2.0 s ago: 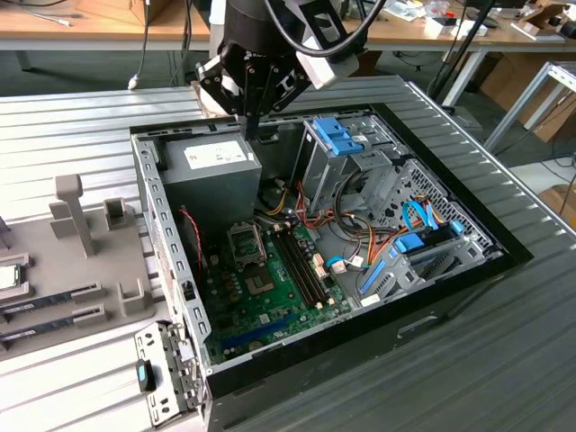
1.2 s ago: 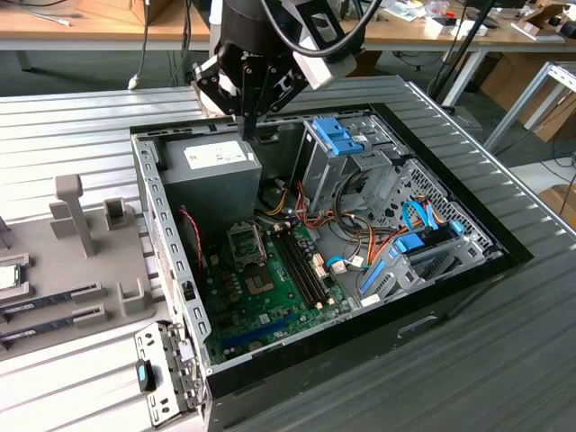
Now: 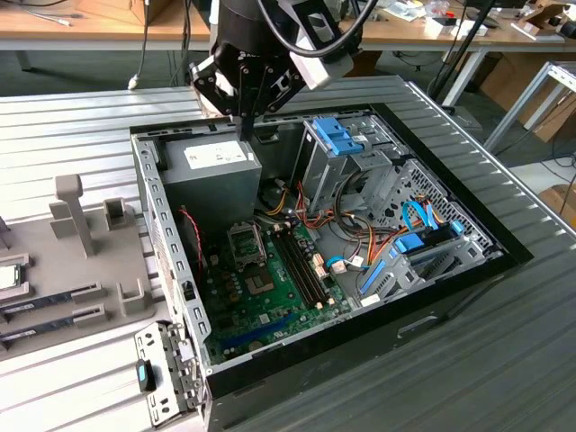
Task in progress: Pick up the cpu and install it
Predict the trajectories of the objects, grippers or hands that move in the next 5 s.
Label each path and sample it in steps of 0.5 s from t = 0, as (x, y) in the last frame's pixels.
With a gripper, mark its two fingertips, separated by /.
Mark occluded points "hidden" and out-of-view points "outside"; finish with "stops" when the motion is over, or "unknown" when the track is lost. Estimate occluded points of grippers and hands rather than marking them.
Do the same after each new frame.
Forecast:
gripper: (245, 137)/(244, 137) (244, 137)/(243, 137) (242, 137)/(241, 138) (240, 138)/(240, 138) (239, 138)/(238, 138) (237, 138)/(237, 138) (236, 138)/(235, 138) (234, 138)/(234, 138) (233, 139)/(232, 139) stops

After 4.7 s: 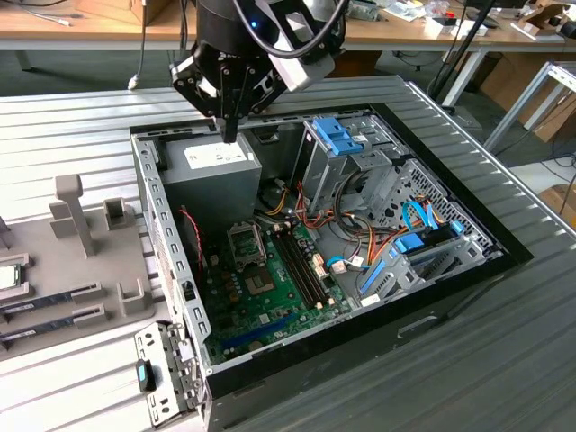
gripper: (230, 139)/(229, 139) (229, 139)/(228, 139) (227, 139)/(227, 139) (226, 139)/(226, 140) (225, 140)/(225, 140) (224, 140)/(223, 140) (222, 140)/(222, 140) (220, 140)/(219, 140) (218, 141)/(218, 141) stops

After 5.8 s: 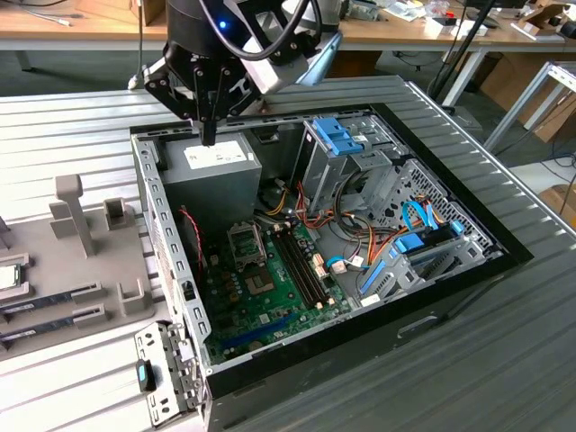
gripper: (209, 142)/(209, 142) (206, 142)/(205, 142) (204, 142)/(203, 142) (201, 143)/(200, 143) (198, 143)/(197, 143) (195, 144)/(195, 144) (193, 144)/(193, 144) (190, 144)/(190, 144) (188, 145)/(188, 145) (185, 145)/(184, 145) (182, 145)/(181, 145)

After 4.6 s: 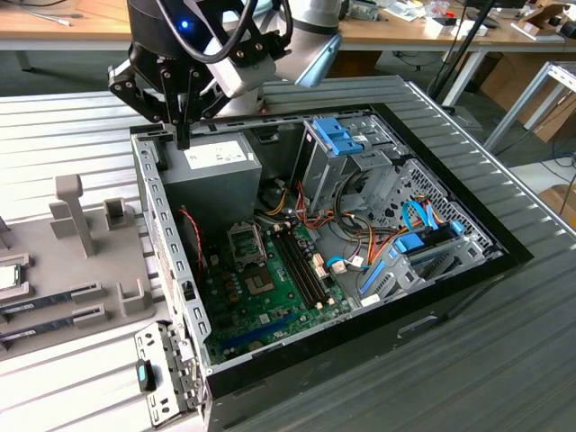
gripper: (184, 145)/(183, 145) (181, 145)/(181, 145) (178, 146)/(178, 146) (175, 146)/(175, 146) (172, 147)/(171, 147) (168, 147)/(168, 147) (165, 147)/(165, 147) (161, 148)/(161, 148) (157, 149)/(156, 149) (153, 149)/(153, 149) (151, 149)/(150, 149)

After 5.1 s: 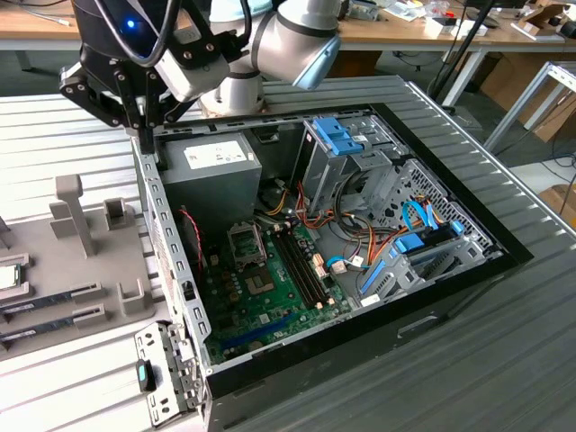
gripper: (150, 149)/(149, 149) (146, 150)/(145, 150) (143, 150)/(143, 150) (140, 151)/(140, 151) (137, 151)/(137, 151) (135, 151)/(134, 152) (130, 152)/(130, 152) (125, 153)/(125, 153) (120, 153)/(120, 153) (116, 154)/(116, 154) (113, 154)/(112, 154)

